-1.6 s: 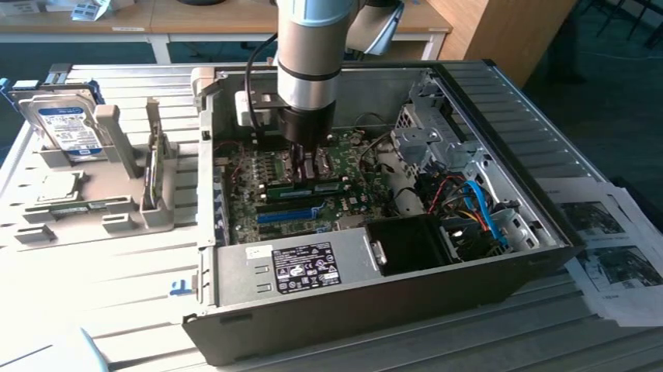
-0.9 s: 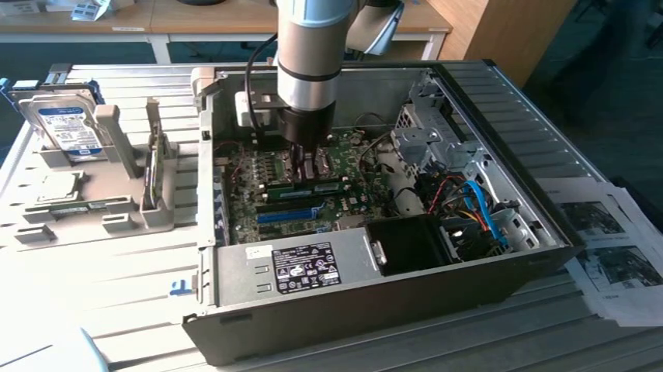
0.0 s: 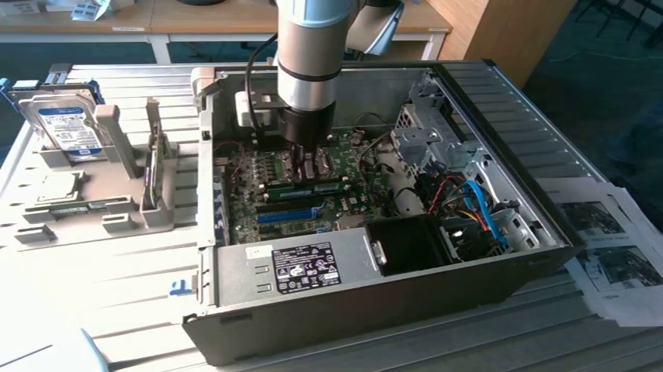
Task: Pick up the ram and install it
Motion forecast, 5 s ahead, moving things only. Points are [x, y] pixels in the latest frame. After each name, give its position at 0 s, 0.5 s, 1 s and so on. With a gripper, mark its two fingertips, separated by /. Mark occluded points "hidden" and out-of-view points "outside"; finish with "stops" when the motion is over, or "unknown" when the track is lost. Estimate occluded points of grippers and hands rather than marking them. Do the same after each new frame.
black two-finger gripper: [300, 189]/[300, 186] [300, 186]/[300, 183] [300, 183]/[300, 179] [301, 178]/[301, 175] [301, 174]/[301, 171] [301, 170]/[301, 167] [302, 166]/[302, 163] [302, 163]/[302, 159] [302, 159]/[302, 156] [302, 155]/[302, 152] [303, 151]/[302, 148]

